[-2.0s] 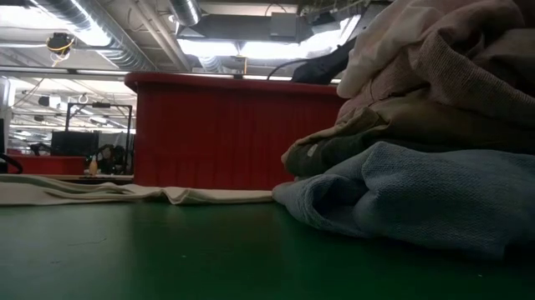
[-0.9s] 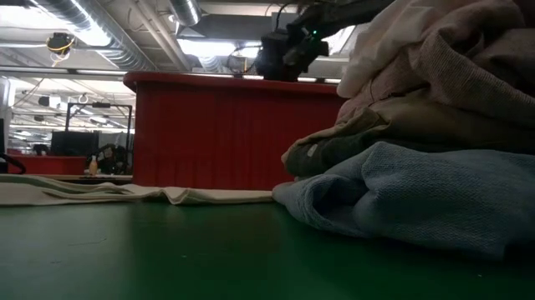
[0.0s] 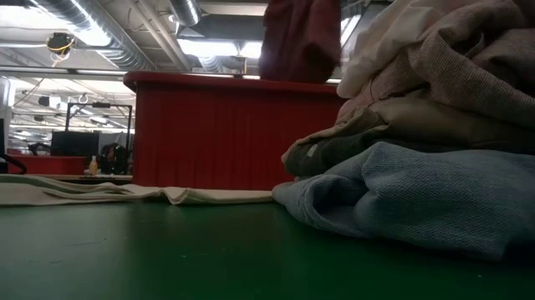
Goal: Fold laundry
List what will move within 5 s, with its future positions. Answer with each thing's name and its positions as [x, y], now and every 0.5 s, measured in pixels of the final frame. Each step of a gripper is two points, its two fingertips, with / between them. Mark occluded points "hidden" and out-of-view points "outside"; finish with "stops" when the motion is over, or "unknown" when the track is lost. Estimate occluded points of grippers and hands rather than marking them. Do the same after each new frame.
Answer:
pink underwear with tag: [301, 40] [326, 14] [339, 3] [340, 1] hidden hidden hidden hidden hidden hidden [410, 0]
robot's left gripper: outside outside outside [312, 12]/outside [323, 8]/outside [328, 8]/outside outside outside outside outside outside

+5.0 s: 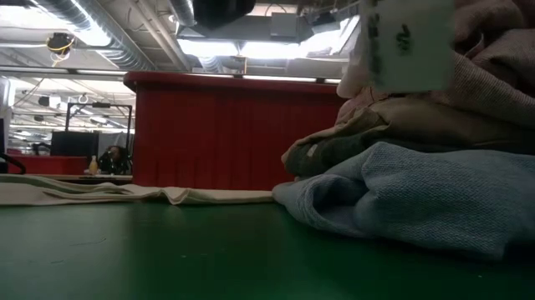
pink underwear with tag: [410, 0] [443, 0] [431, 0] [451, 2] [385, 10] [385, 21] [380, 42] [380, 43] stops
robot's left gripper: outside outside outside outside [303, 44]/[304, 41] [300, 65]/[314, 37] outside [342, 20]/[353, 10] [383, 47]/[393, 38] [387, 73]/[397, 67] [378, 73]/[379, 73]
robot's right gripper: outside outside outside outside [454, 22]/[454, 22] [440, 29]/[440, 29] [440, 29]/[440, 29] [449, 24]/[449, 24] [445, 21]/[444, 22] [440, 20]/[440, 21] [440, 20]/[439, 21]

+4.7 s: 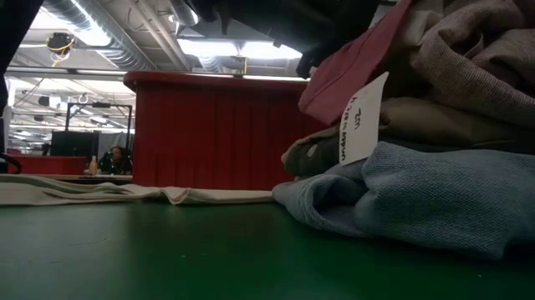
robot's left gripper: [387, 71]/[391, 69] [368, 75]/[368, 75] [341, 102]/[341, 102] [344, 103]/[345, 103] [344, 102]/[354, 103] stops
robot's right gripper: [440, 20]/[439, 21] [444, 16]/[441, 22] [495, 3]/[485, 17] outside outside outside outside outside outside outside outside

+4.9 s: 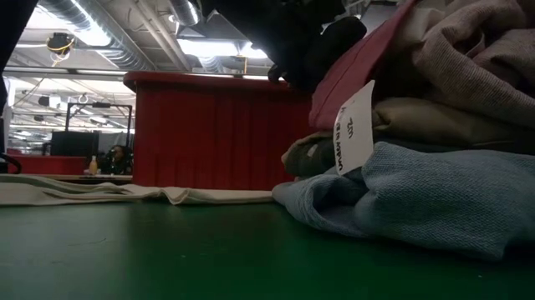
robot's left gripper: [345, 101]/[356, 101] [345, 101]/[356, 101] [347, 100]/[357, 99] [342, 63]/[352, 59] [363, 33]/[370, 21] [366, 28]/[373, 15] [363, 33]/[370, 20] [366, 24]/[373, 10] [366, 18]/[373, 2] [360, 23]/[366, 7] [360, 22]/[366, 6]
robot's right gripper: outside outside outside outside outside [423, 39]/[424, 40] [402, 62]/[400, 70] [420, 84]/[413, 93] [418, 85]/[417, 87] [413, 34]/[413, 35] outside

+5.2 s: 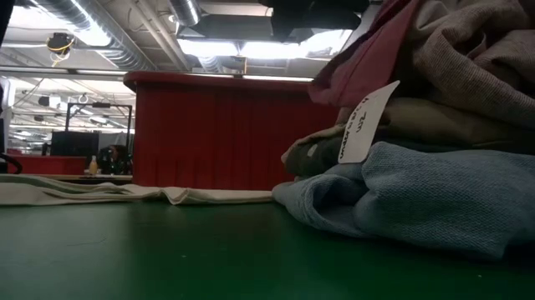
pink underwear with tag: [383, 47] [383, 47] [383, 47] [383, 47] [383, 47] [382, 49] [376, 59] [376, 56] stops
robot's left gripper: [360, 22]/[367, 6] [363, 12]/outside outside outside outside outside [386, 64]/[396, 50] [368, 25]/[374, 10] [333, 25]/[336, 11] stops

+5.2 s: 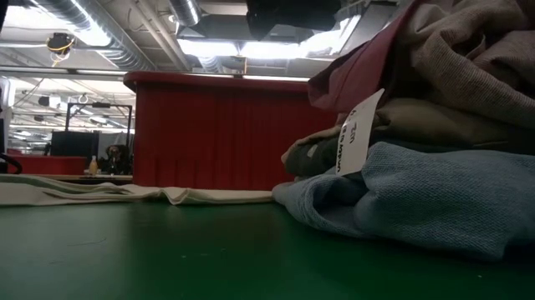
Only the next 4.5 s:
robot's left gripper: [334, 24]/[337, 10] [343, 17]/[347, 2] [343, 25]/[348, 12] [343, 25]/[348, 11] [343, 25]/[348, 11] [343, 24]/[348, 11] [343, 24]/[348, 11] [343, 24]/[348, 11] [348, 17]/[353, 2] outside

